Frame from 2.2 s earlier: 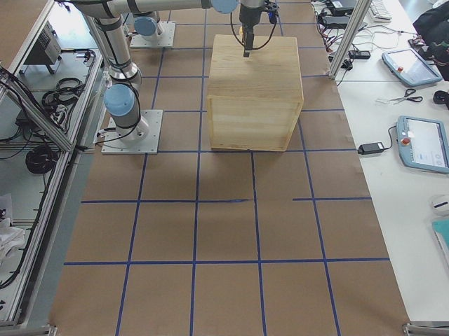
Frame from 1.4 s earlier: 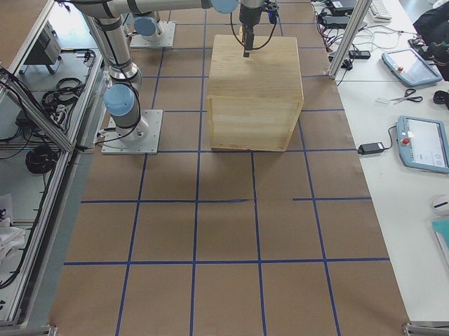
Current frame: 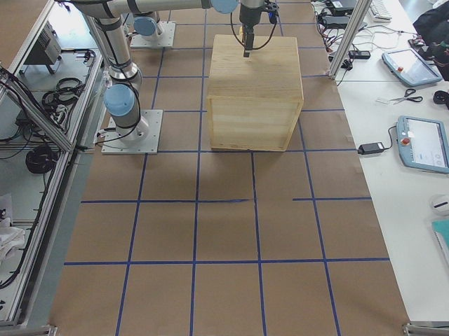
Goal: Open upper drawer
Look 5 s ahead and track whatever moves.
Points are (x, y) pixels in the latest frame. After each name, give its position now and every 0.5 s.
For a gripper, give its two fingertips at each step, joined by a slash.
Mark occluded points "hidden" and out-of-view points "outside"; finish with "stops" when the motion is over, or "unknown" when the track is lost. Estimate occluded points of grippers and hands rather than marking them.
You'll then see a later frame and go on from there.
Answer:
robot's left gripper: outside (247, 0)/(251, 7) (251, 15)/(256, 20) (253, 28)/(258, 32) (252, 38)/(257, 42) (251, 43)/(256, 47) (251, 46)/(256, 50) (254, 45)/(258, 50) (256, 43)/(260, 49) (259, 39)/(263, 45) (259, 40)/(263, 46)

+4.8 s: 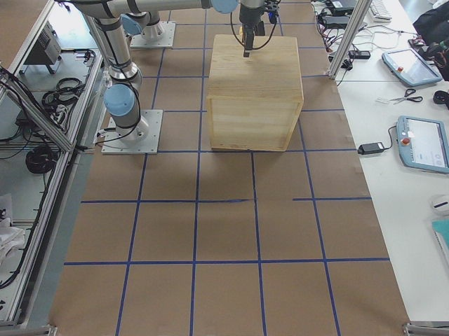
wooden upper drawer: hidden hidden hidden hidden (255, 64) (255, 63) (255, 62) (255, 60) (255, 58) stops
robot's left gripper: (259, 39)/(263, 45) (260, 40)/(264, 46) (260, 39)/(264, 46) (261, 38)/(265, 45) (262, 36)/(266, 43) (263, 36)/(267, 43) (263, 34)/(267, 41) (264, 32)/(267, 39) (265, 30)/(268, 38) stops

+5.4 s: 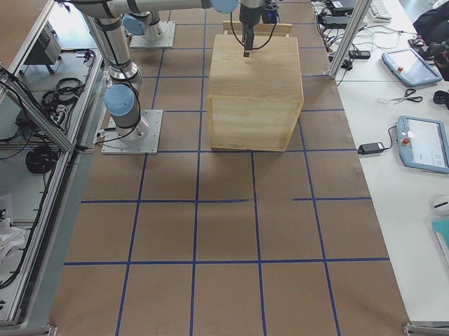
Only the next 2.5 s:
robot's left gripper: (267, 27)/(269, 34) (268, 24)/(270, 32) (266, 21)/(268, 29) (261, 13)/(264, 21) outside outside

